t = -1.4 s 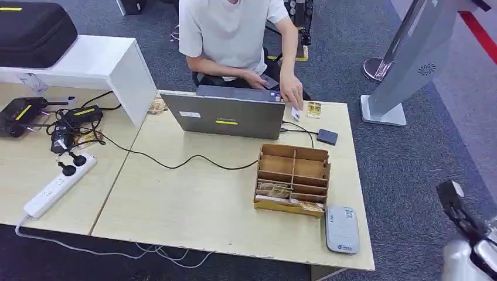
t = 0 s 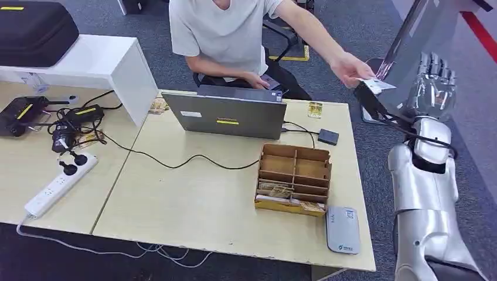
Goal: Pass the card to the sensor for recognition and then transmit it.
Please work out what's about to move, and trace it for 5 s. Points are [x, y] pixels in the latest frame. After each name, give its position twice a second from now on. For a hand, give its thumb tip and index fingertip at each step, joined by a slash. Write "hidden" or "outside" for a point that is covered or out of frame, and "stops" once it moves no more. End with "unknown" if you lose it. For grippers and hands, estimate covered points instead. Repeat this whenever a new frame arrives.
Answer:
white card: [377, 85] [375, 88] [372, 90] [373, 89] [378, 85] [376, 95] [371, 107] [360, 128] [351, 154] [365, 168] [370, 179]
robot hand: [399, 106]/[424, 53] [391, 101]/[413, 60] [382, 97]/[401, 68] [380, 92]/[394, 73] [384, 90]/[393, 77] [383, 99]/[391, 88] [380, 112]/[387, 102] [373, 135]/[379, 125] [360, 161]/[366, 154] [374, 175]/[380, 167] [379, 186]/[385, 179]
human hand on the right: [372, 76]/[365, 84] [372, 80]/[364, 87] [372, 84]/[363, 90] [372, 83]/[364, 90] [363, 76]/[358, 86] [318, 77]/[313, 84] [285, 78]/[278, 83] [296, 78]/[285, 84] [308, 85]/[296, 93] stops

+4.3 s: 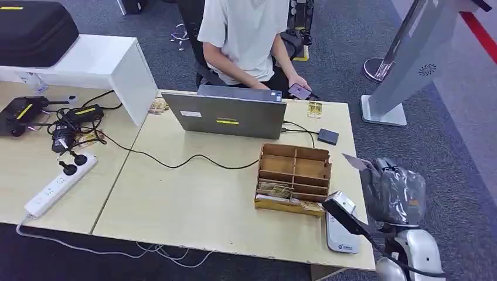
white card: [357, 162] [371, 174] [369, 185] [367, 192] [365, 202] [360, 213] [359, 212] [330, 140] [321, 98] [335, 59] [323, 73]
robot hand: [366, 169]/[374, 161] [380, 181]/[386, 174] [378, 192]/[385, 184] [375, 199]/[382, 191] [372, 208]/[378, 200] [368, 218]/[373, 210] [366, 218]/[371, 210] [338, 148]/[343, 139] [333, 106]/[339, 96] [343, 65]/[346, 53] [332, 84]/[344, 57]
human hand on the left: [272, 90]/[271, 95] [268, 89]/[268, 95] [268, 90]/[268, 95] [265, 87]/[264, 93] [266, 86]/[264, 92] [269, 87]/[266, 92] [268, 86]/[266, 92] [272, 83]/[271, 89] [294, 62]/[296, 82] [324, 54]/[326, 67] [315, 67]/[319, 76]
human hand on the right: [309, 88]/[296, 96] [308, 88]/[295, 95] [304, 87]/[291, 94] [298, 85]/[285, 92] [295, 81]/[282, 88] stops

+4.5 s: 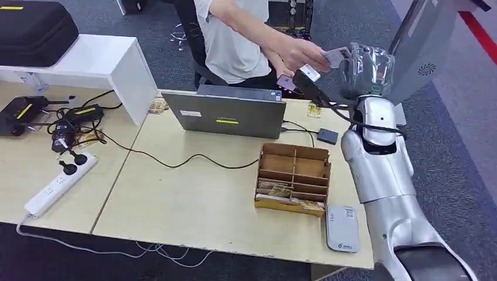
white card: [335, 57] [322, 74] [309, 92] [296, 109] stops
robot hand: [344, 62]/[346, 50] [331, 85]/[344, 58] [319, 108]/[341, 65] [306, 131]/[339, 73] [312, 167]/[339, 113] [315, 190]/[335, 141] [313, 198]/[327, 150] [316, 213]/[329, 164] [318, 218]/[331, 170] [302, 224]/[312, 175] [298, 225]/[306, 178]
human hand on the left: [326, 54]/[328, 66] [314, 68]/[318, 77] [303, 82]/[307, 87] [291, 96]/[297, 98] [292, 102]/[297, 105] stops

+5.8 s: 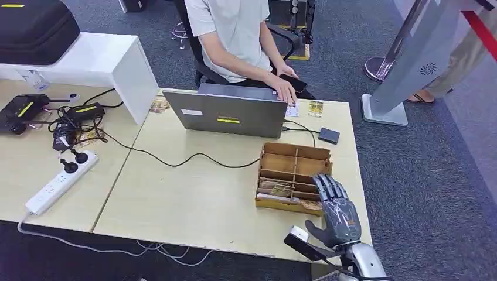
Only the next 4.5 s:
small gold packet: [311, 207] [312, 206] [313, 203] [313, 180] [315, 127] [316, 73] [315, 70] [313, 102] [312, 108] [315, 111]
robot hand: [307, 221]/[315, 177] [314, 214]/[320, 185] [318, 207]/[320, 197] [318, 184]/[320, 173] [320, 132]/[322, 119] [322, 79]/[323, 65] [332, 60]/[335, 37] [349, 62]/[354, 26] [388, 68]/[401, 30] [440, 76]/[462, 38]
human hand on the left: [289, 102]/[295, 104] [289, 102]/[295, 104] [289, 102]/[295, 104] [292, 96]/[297, 99] [298, 81]/[302, 88] [305, 66]/[308, 76] [309, 73]/[314, 83] [312, 96]/[320, 102] [316, 102]/[319, 114] [324, 106]/[327, 116]

